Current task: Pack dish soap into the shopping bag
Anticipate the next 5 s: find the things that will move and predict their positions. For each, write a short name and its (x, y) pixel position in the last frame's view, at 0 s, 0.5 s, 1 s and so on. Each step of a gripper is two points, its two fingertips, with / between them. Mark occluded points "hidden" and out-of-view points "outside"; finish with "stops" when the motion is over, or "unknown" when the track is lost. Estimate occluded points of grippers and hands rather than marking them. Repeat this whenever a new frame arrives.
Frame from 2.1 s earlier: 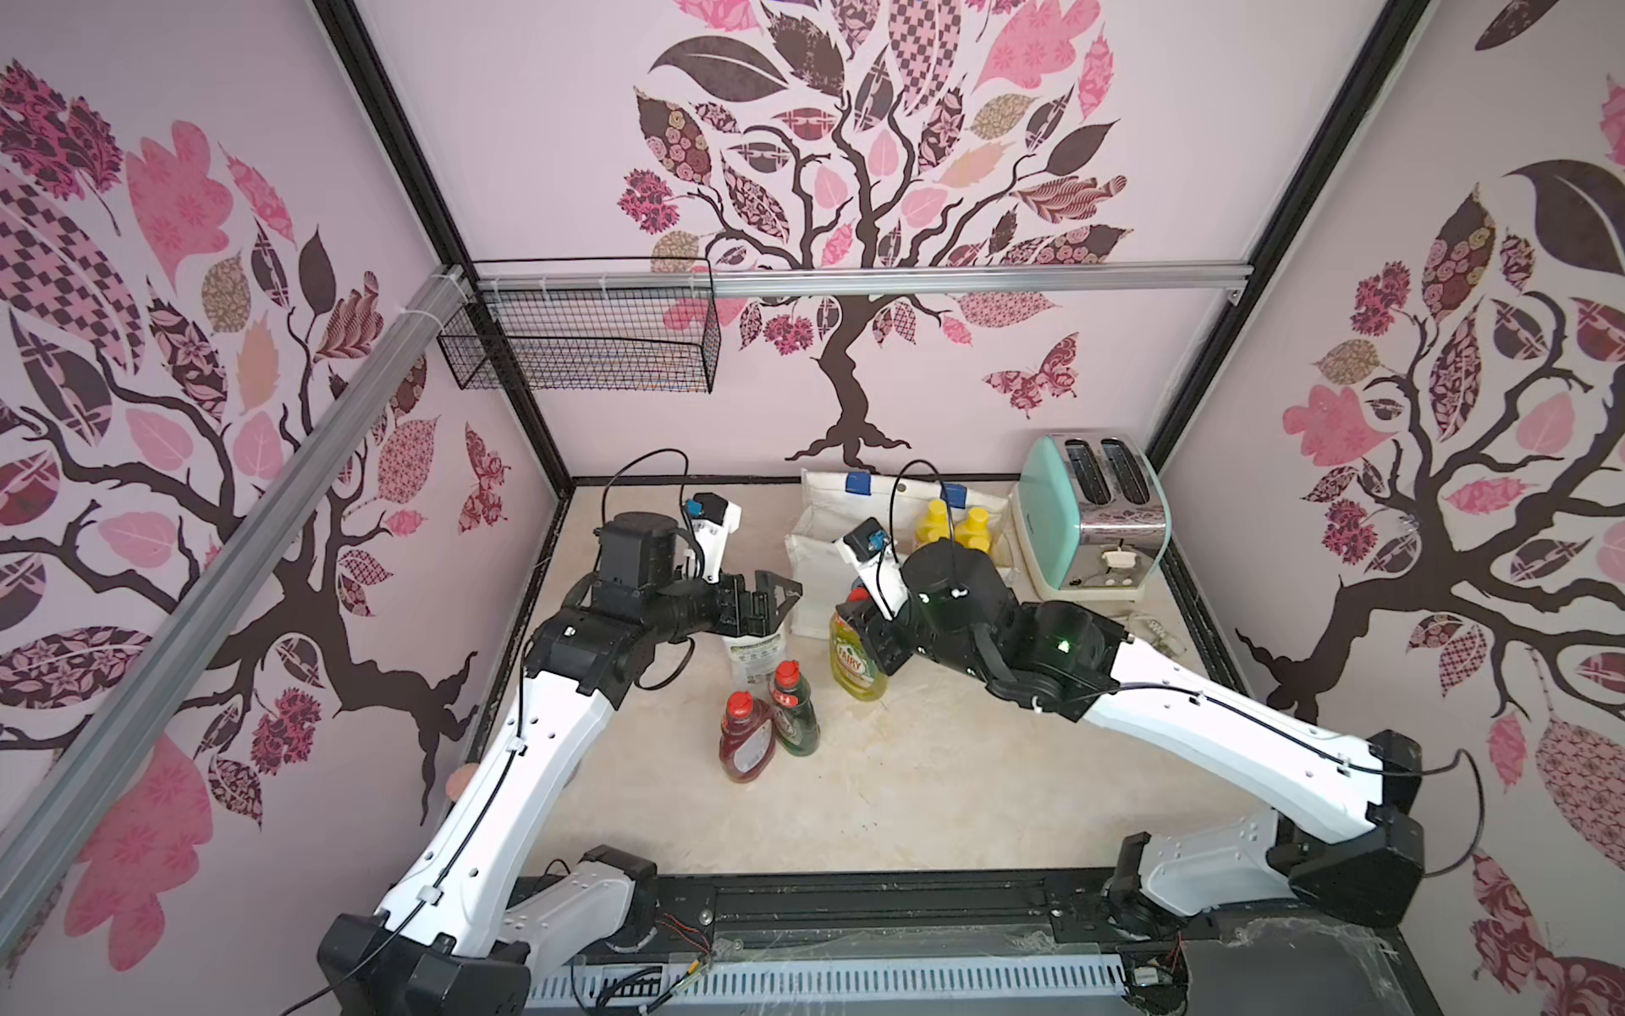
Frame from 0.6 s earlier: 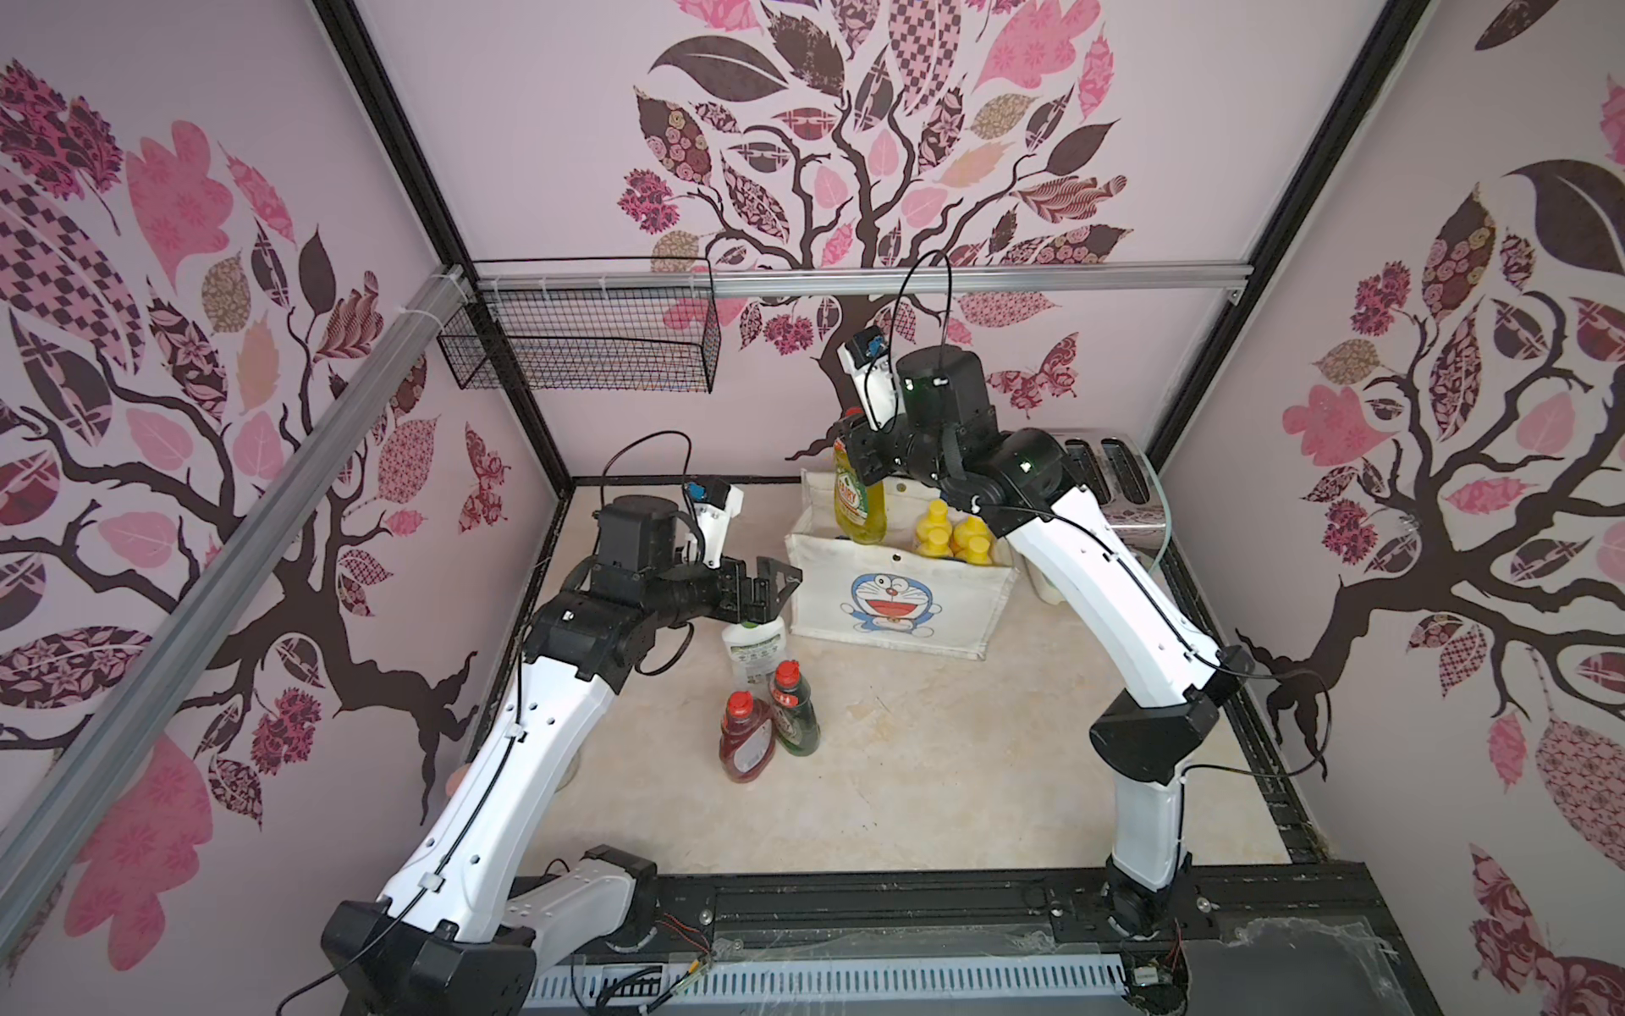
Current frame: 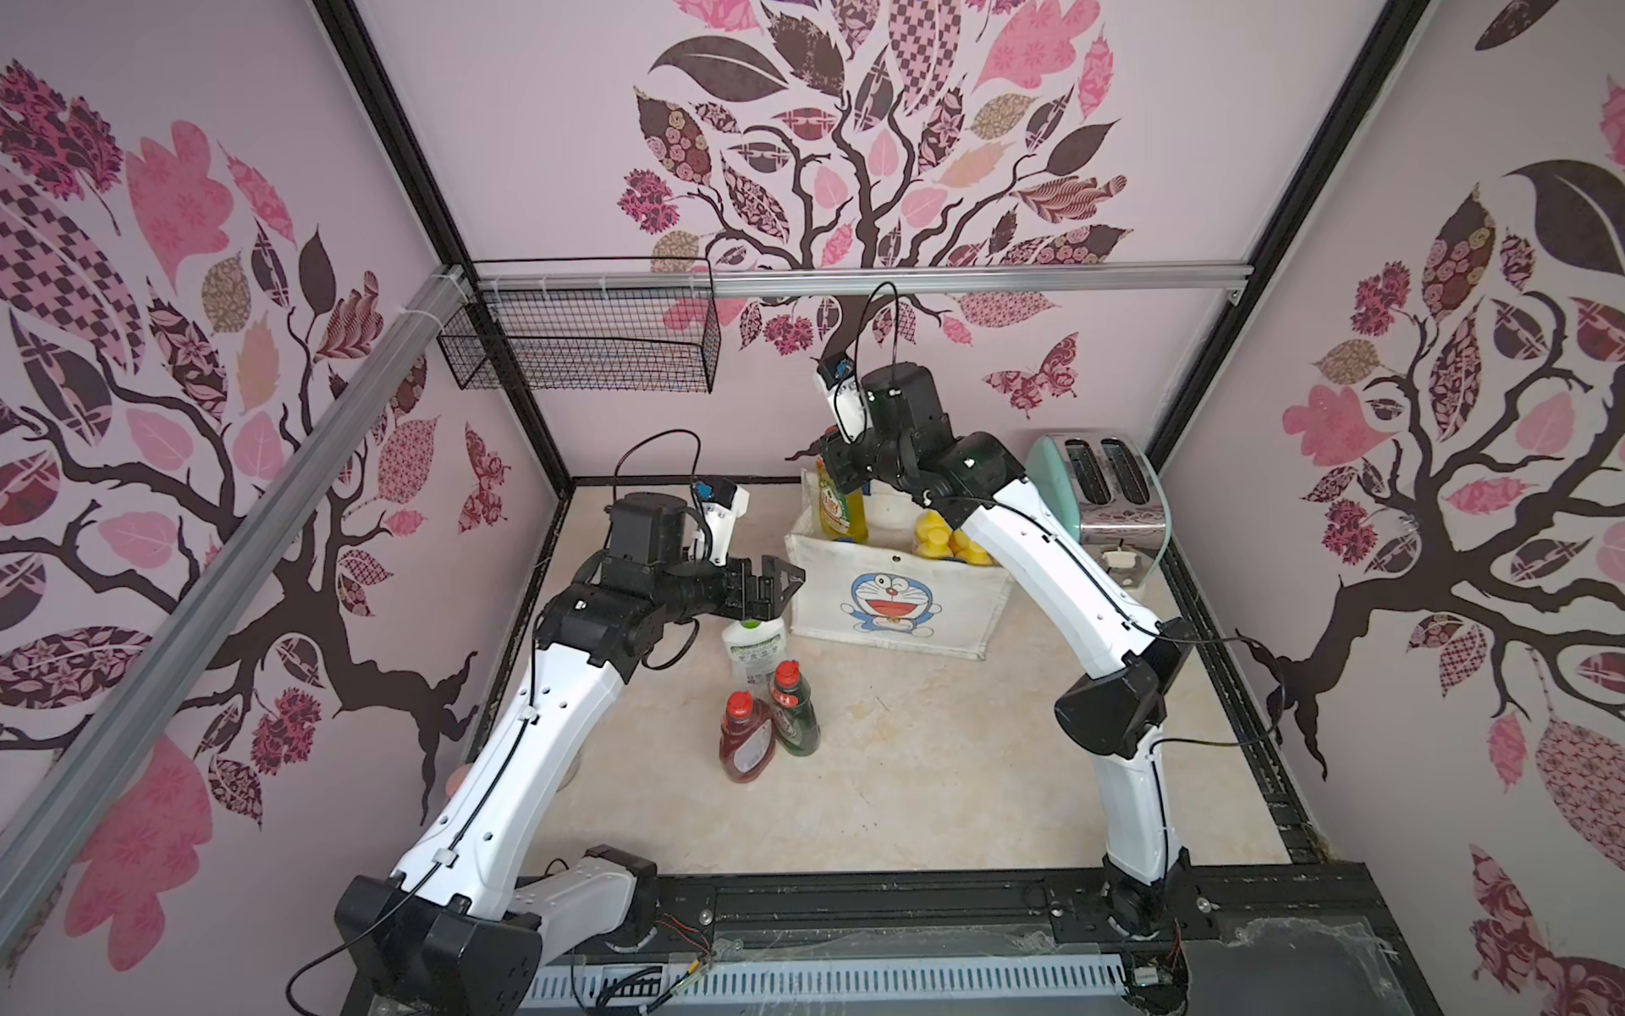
yellow dish soap bottle with red cap: (840, 498) (828, 513) (830, 546) hidden hidden hidden (838, 577) stops
robot's left gripper: (746, 568)/(803, 576) (748, 569)/(805, 578) (750, 570)/(806, 580) (751, 574)/(806, 584) (750, 573)/(806, 584) (750, 577)/(805, 588) (749, 576)/(805, 588) (749, 577)/(805, 587) (740, 564)/(799, 573) (729, 559)/(789, 564) (707, 556)/(766, 555)
robot's right gripper: (818, 443)/(838, 431) (810, 454)/(829, 445) (814, 491)/(833, 484) (816, 506)/(834, 502) (808, 509)/(827, 504) (808, 509)/(827, 504) (797, 491)/(830, 481) (799, 475)/(840, 462) (828, 495)/(870, 476) (836, 616)/(869, 579) (802, 683)/(828, 644)

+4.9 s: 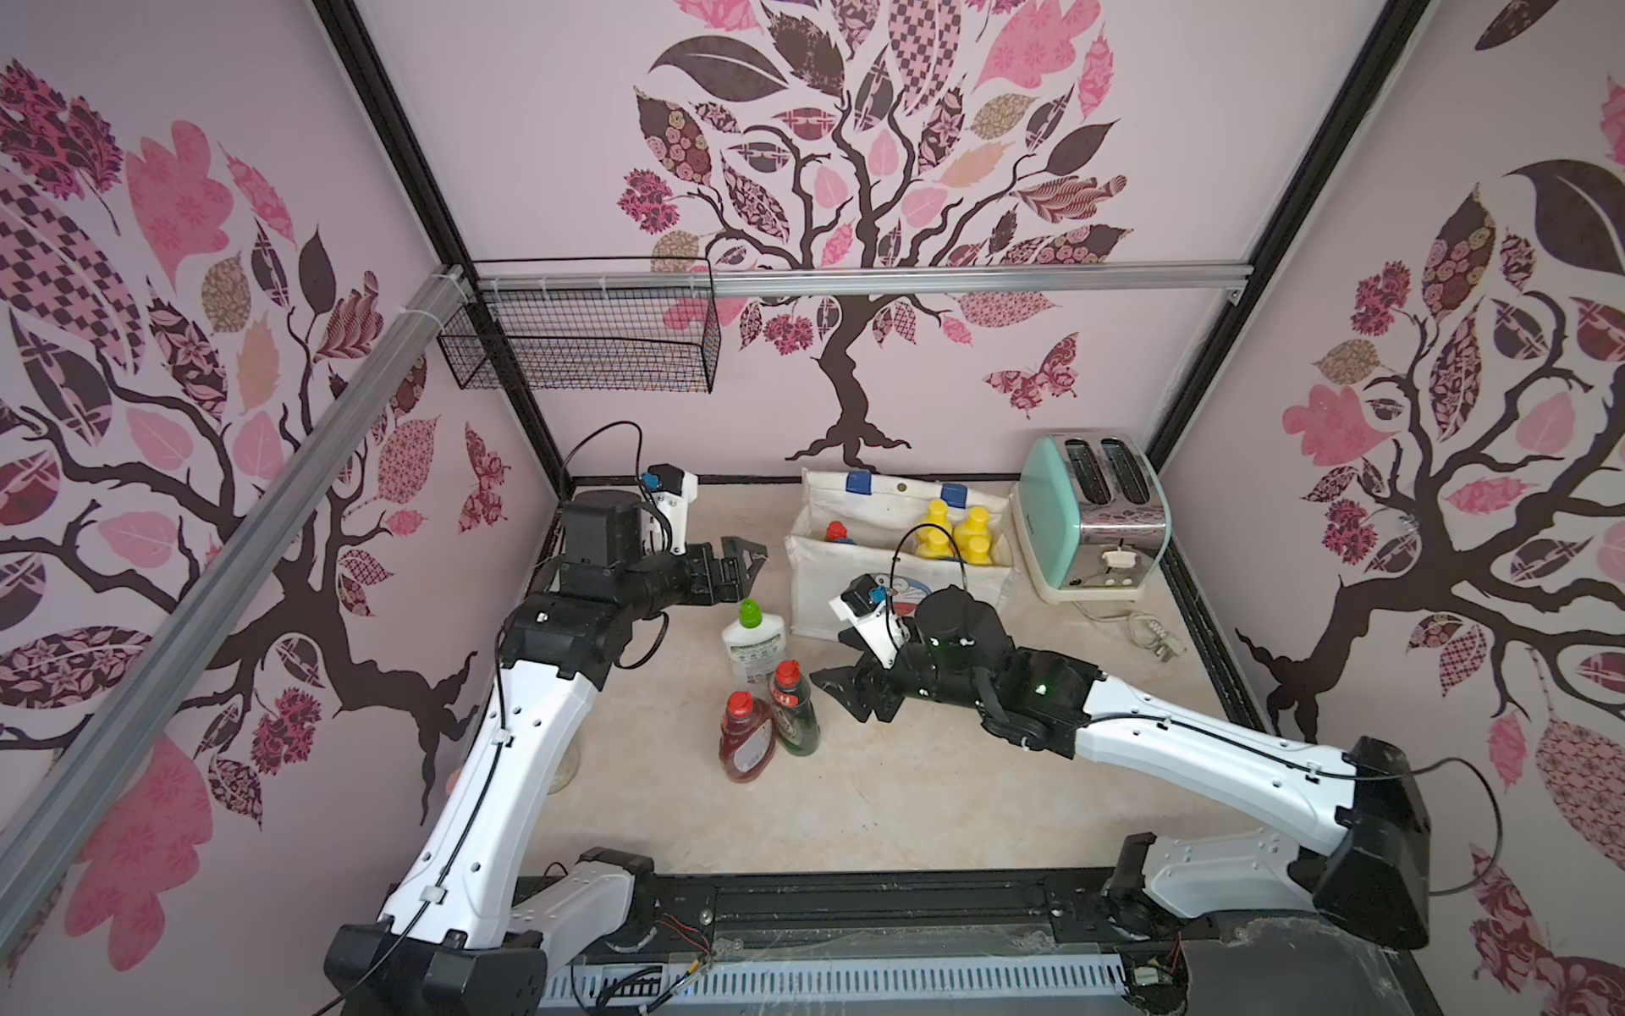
dark green dish soap bottle: (792, 709) (792, 709) (792, 709) (792, 709) (792, 709) (799, 709) (830, 709) (830, 673) (835, 615) (843, 539) (866, 505)
robot's right gripper: (812, 678)/(840, 639) (778, 693)/(803, 656) (764, 691)/(788, 657) (766, 686)/(785, 660) (769, 678)/(782, 660) (775, 672)/(788, 655) (802, 667)/(817, 651) (803, 623)/(820, 607) (810, 551)/(830, 537) (812, 467)/(834, 454) (849, 420)/(871, 409)

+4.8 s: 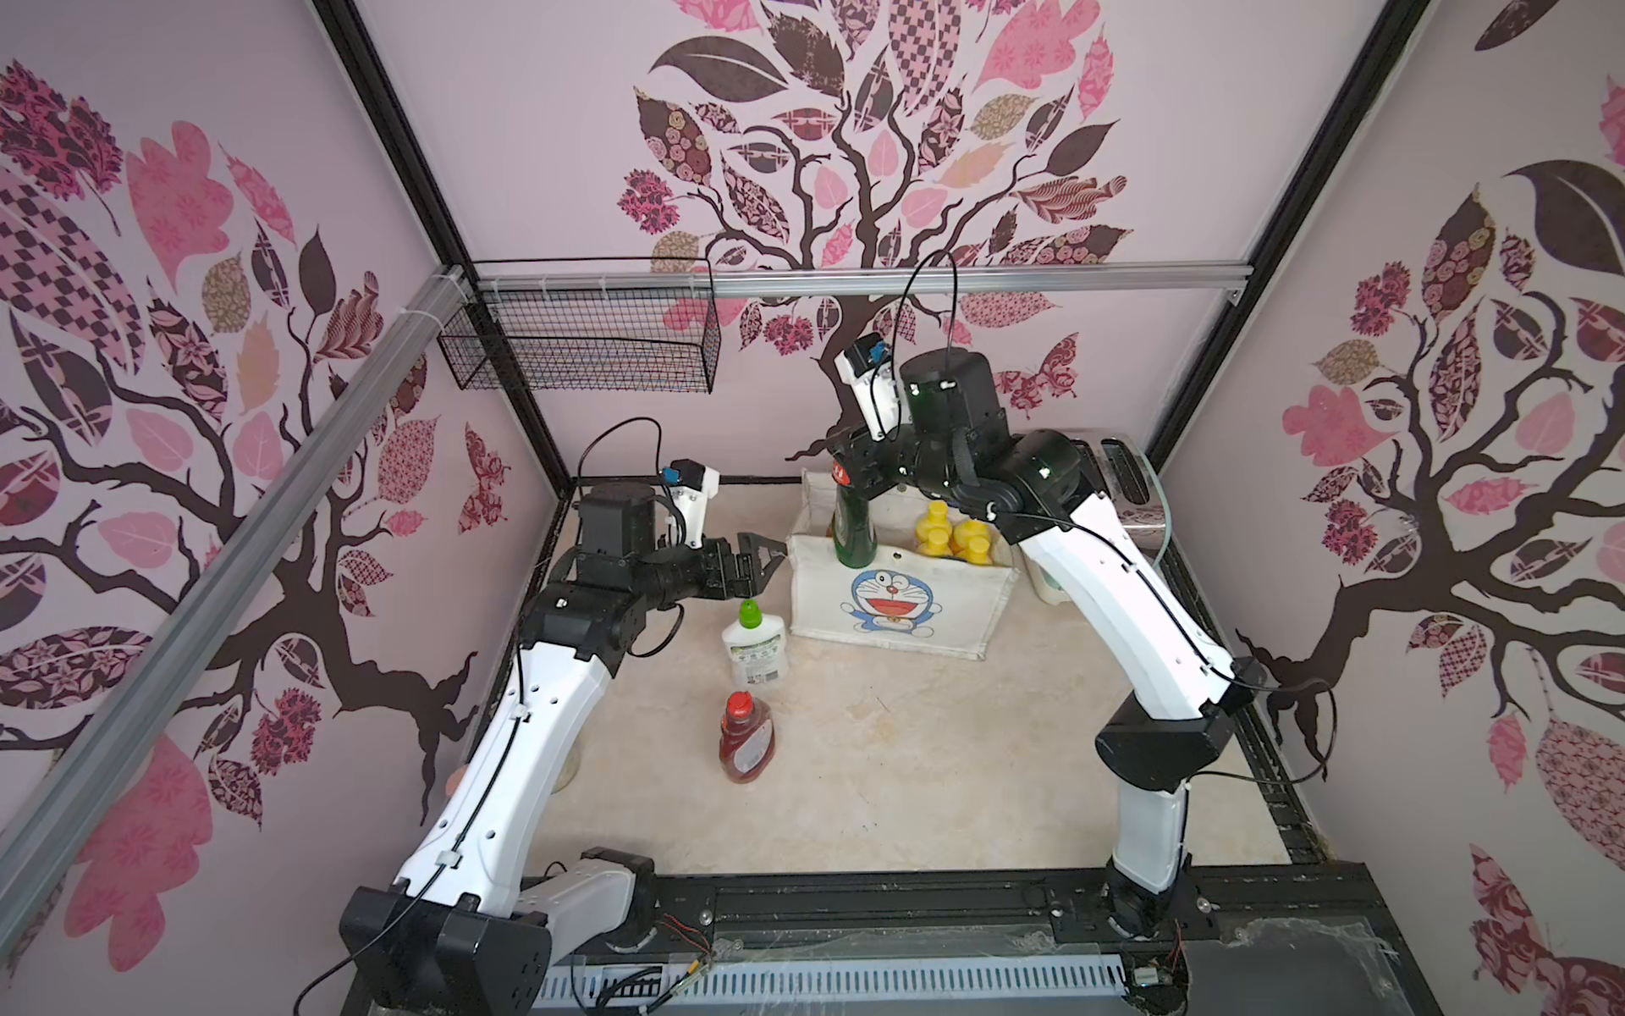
dark green dish soap bottle: (851, 518) (889, 485) (881, 532) (877, 570) (876, 580) (868, 574) (864, 574) hidden hidden hidden (870, 584)
robot's left gripper: (730, 548)/(785, 550) (743, 549)/(796, 552) (743, 549)/(799, 550) (759, 552)/(811, 549) (772, 553)/(801, 551) (776, 559)/(800, 557) (777, 559)/(800, 558) (775, 560)/(802, 559) (769, 564)/(803, 563) stops
robot's right gripper: (830, 442)/(852, 430) (865, 411)/(886, 400) (837, 486)/(853, 473) (853, 517)/(869, 504) (841, 532)/(856, 518) (831, 518)/(846, 506) (822, 534)/(836, 523) (809, 525)/(822, 514) stops

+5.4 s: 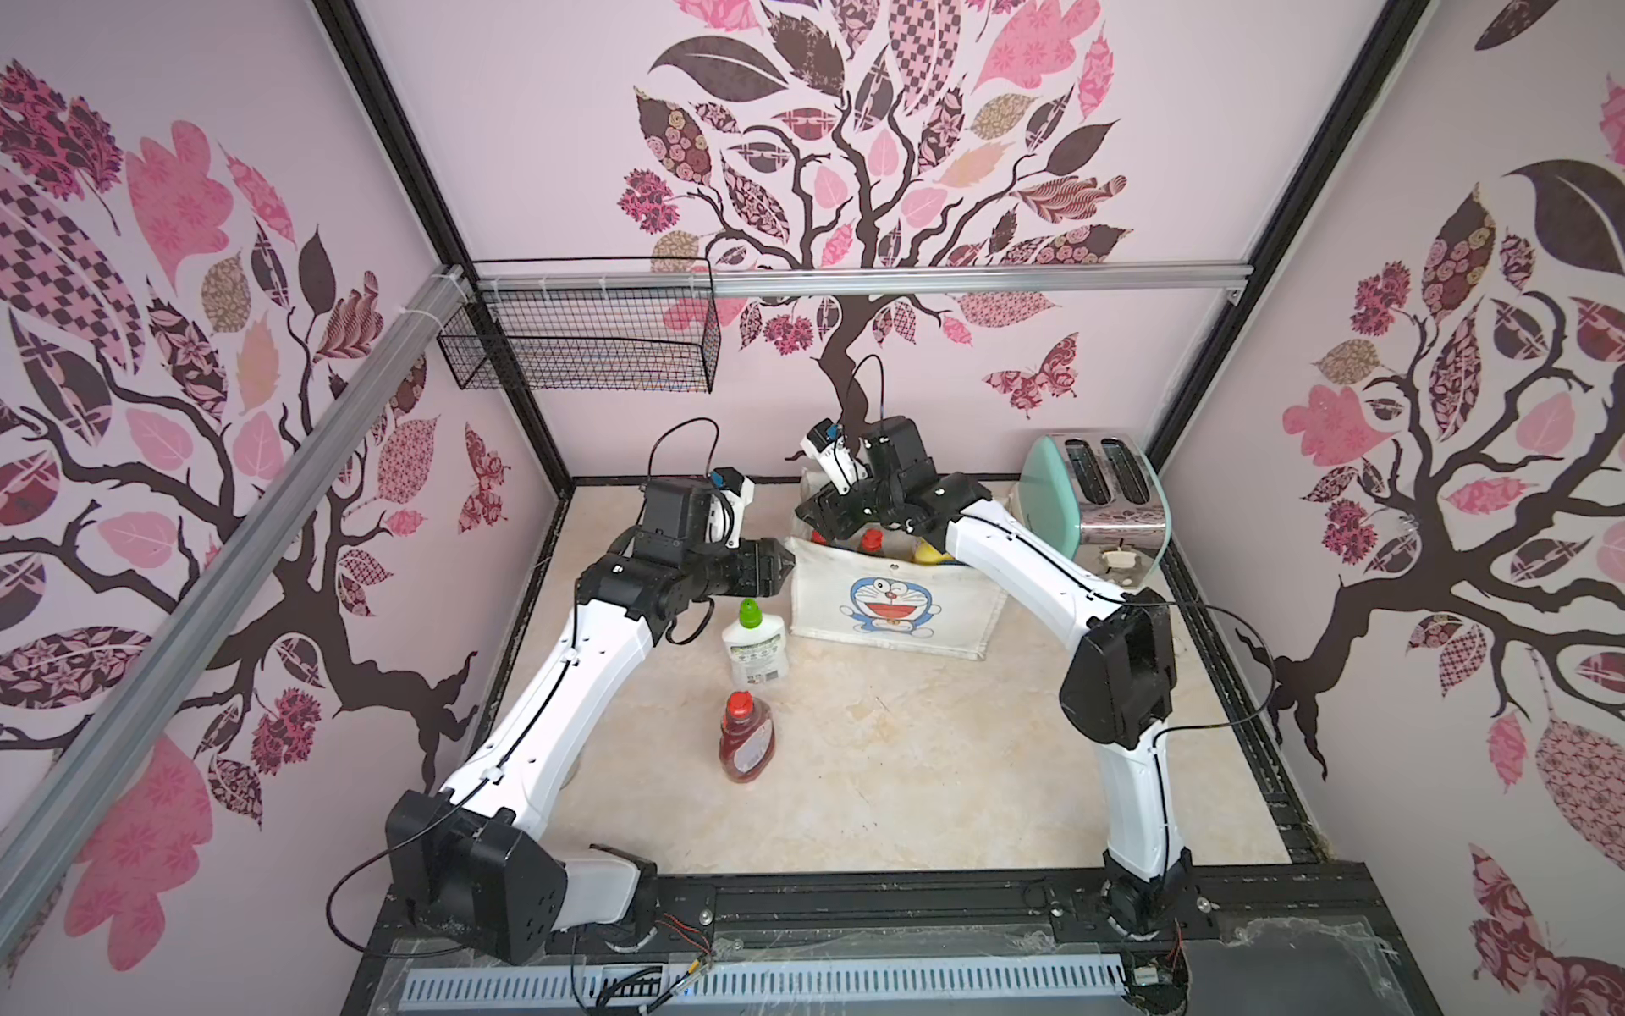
red dish soap bottle: (744, 739) (744, 739) (744, 739) (744, 739) (744, 739) (744, 739) (744, 739) (744, 739) (744, 739) (750, 735) (775, 722)
robot's left gripper: (750, 559)/(792, 561) (730, 546)/(774, 544) (712, 540)/(761, 537) (681, 556)/(727, 543) (695, 567)/(737, 554) stops
robot's right gripper: (797, 512)/(822, 492) (802, 492)/(835, 467) (792, 561)/(825, 519) (789, 671)/(814, 624) (754, 717)/(775, 670) (735, 725)/(757, 681) (726, 721)/(750, 678) (718, 719)/(741, 680) (719, 713)/(734, 688) (725, 699)/(738, 680) (753, 690)/(768, 671)

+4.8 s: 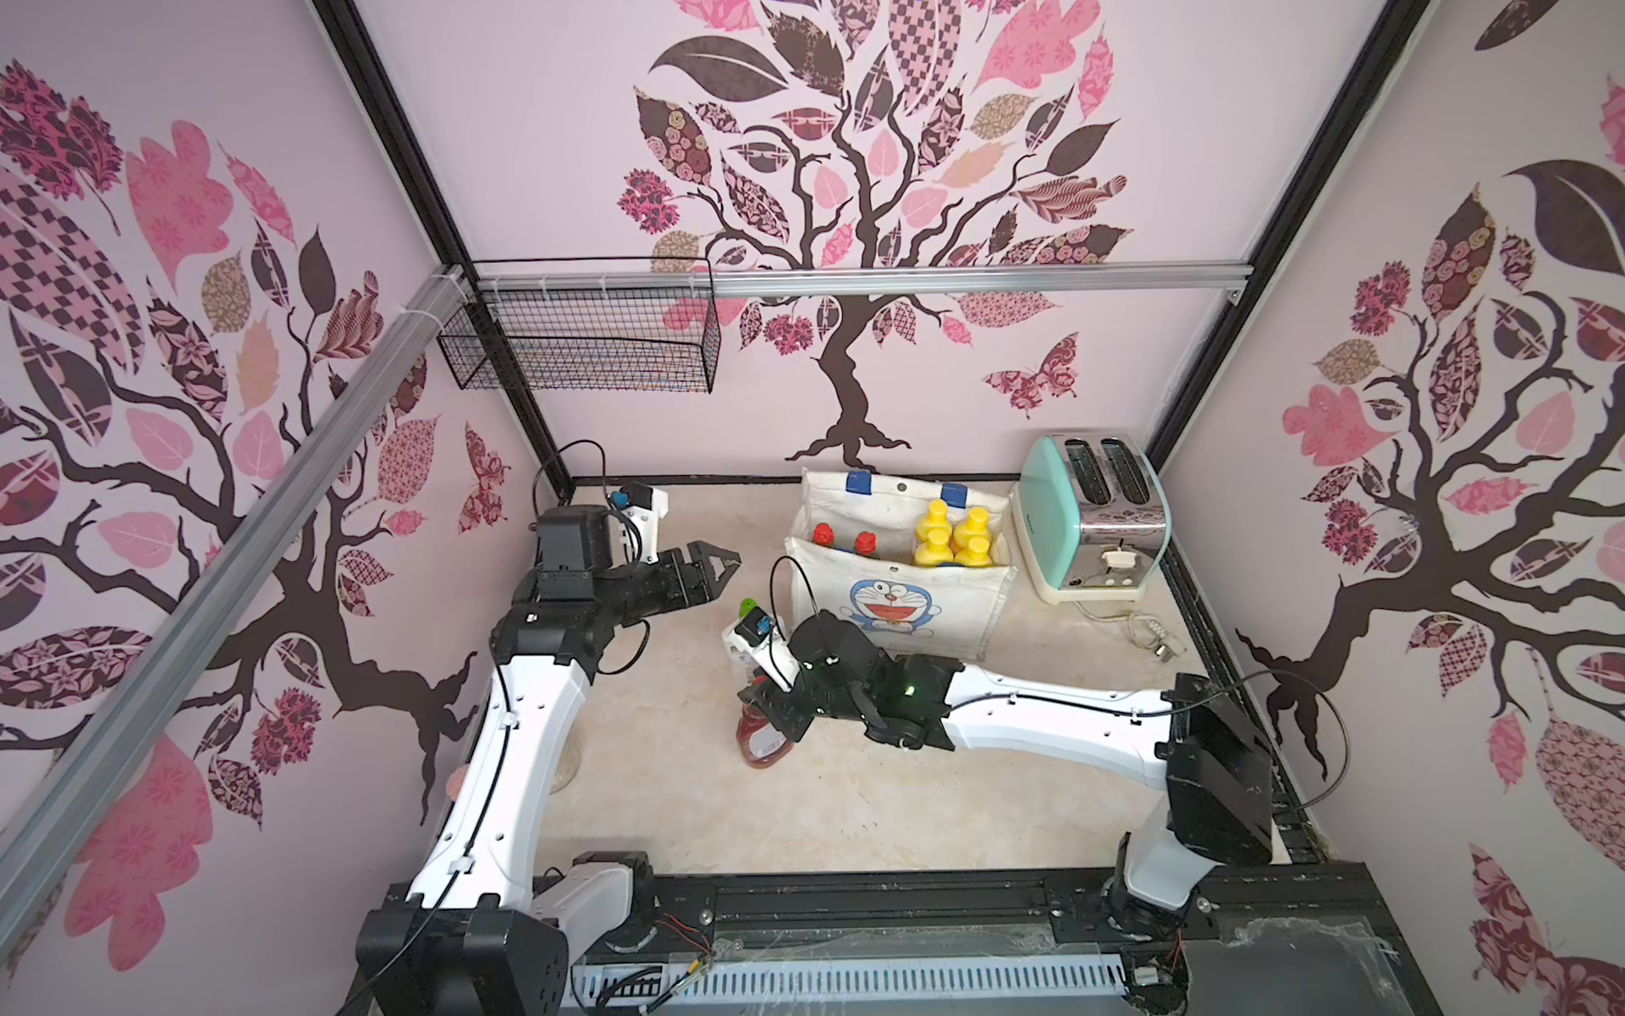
red dish soap bottle: (762, 726) (800, 714) (820, 622) (834, 569) (846, 524) (880, 501) stops
robot's left gripper: (695, 571)/(739, 560) (706, 571)/(747, 560) (723, 564)/(765, 558) (727, 557)/(771, 554) (731, 550)/(775, 548) (735, 548)/(778, 547) (741, 548)/(782, 548) (744, 551)/(785, 549) (749, 552)/(789, 549) stops
robot's right gripper: (743, 693)/(757, 674) (768, 677)/(784, 659) (791, 581)/(810, 566) (796, 521)/(817, 506) (813, 467)/(837, 454) (853, 433)/(878, 423) (846, 447)/(870, 439) (860, 446)/(883, 442) (874, 444)/(898, 440) stops

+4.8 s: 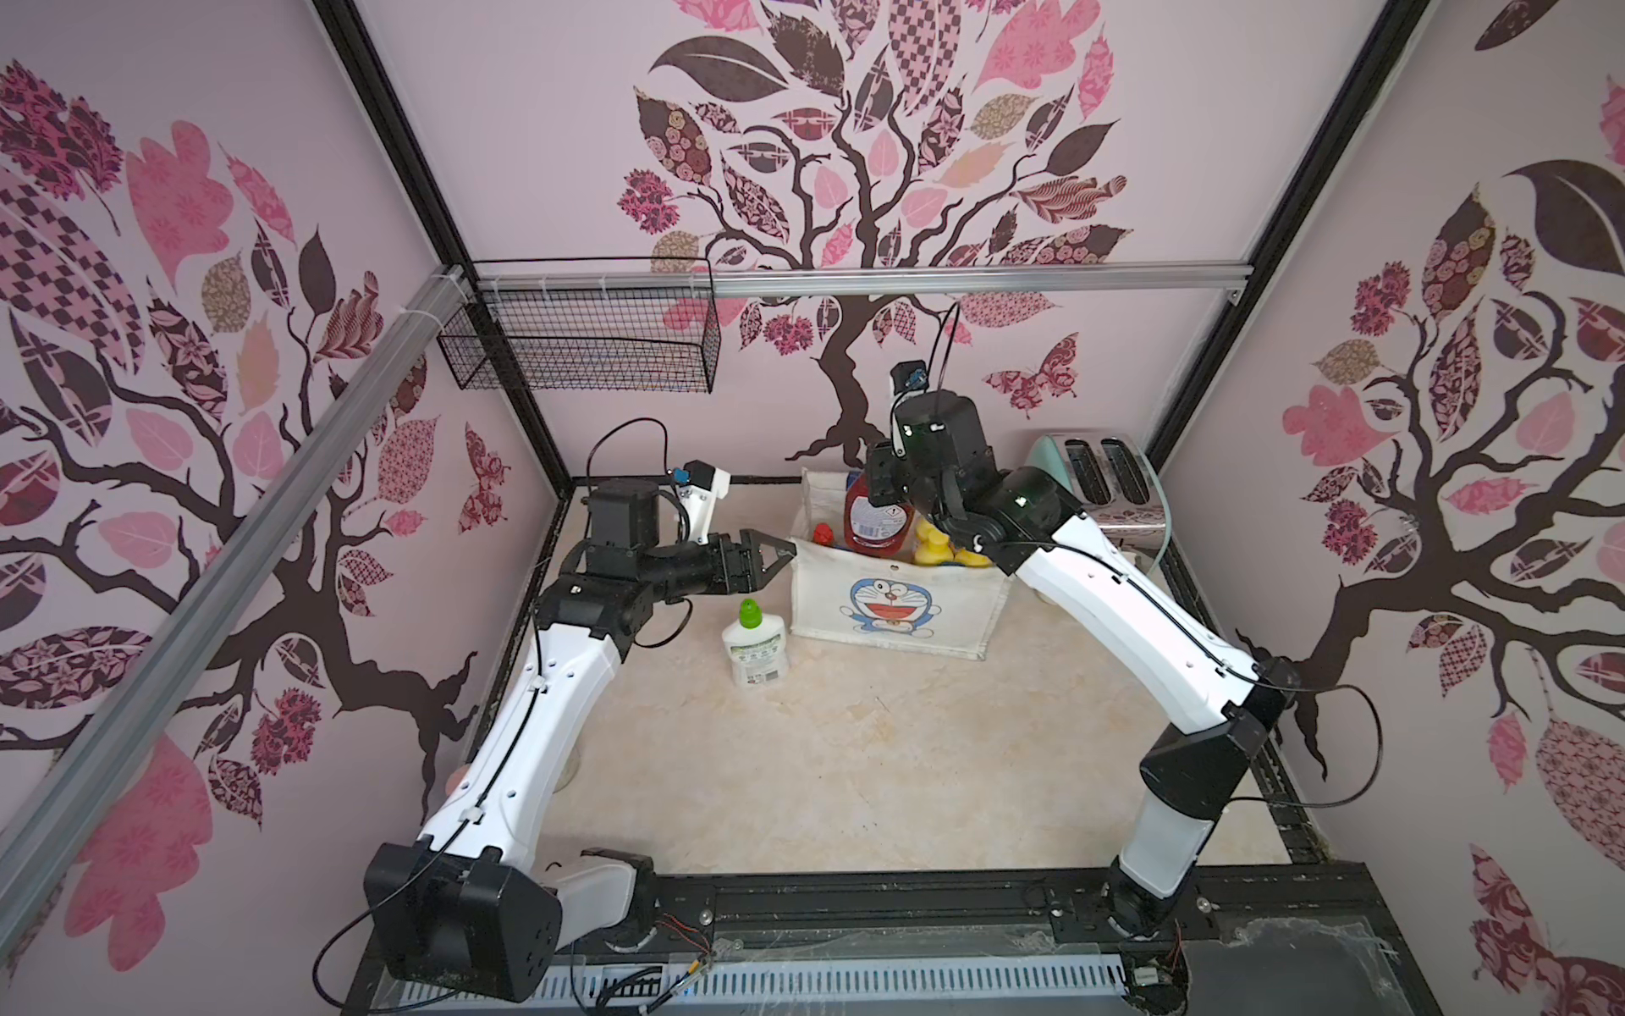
robot's left gripper: (755, 553)/(794, 550) (757, 554)/(797, 551) (756, 555)/(797, 552) (756, 552)/(797, 550) (764, 547)/(807, 543) (789, 562)/(830, 559) (779, 539)/(825, 534) (784, 543)/(828, 540) (792, 563)/(829, 562) stops
robot's right gripper: (872, 450)/(896, 446) (877, 447)/(901, 443) (875, 435)/(899, 429) (878, 421)/(901, 415) (864, 412)/(887, 406) (862, 422)/(883, 416) (856, 414)/(878, 408) (851, 419)/(872, 412) (841, 429)/(862, 422) (838, 441)/(857, 434) (838, 470)/(857, 463)

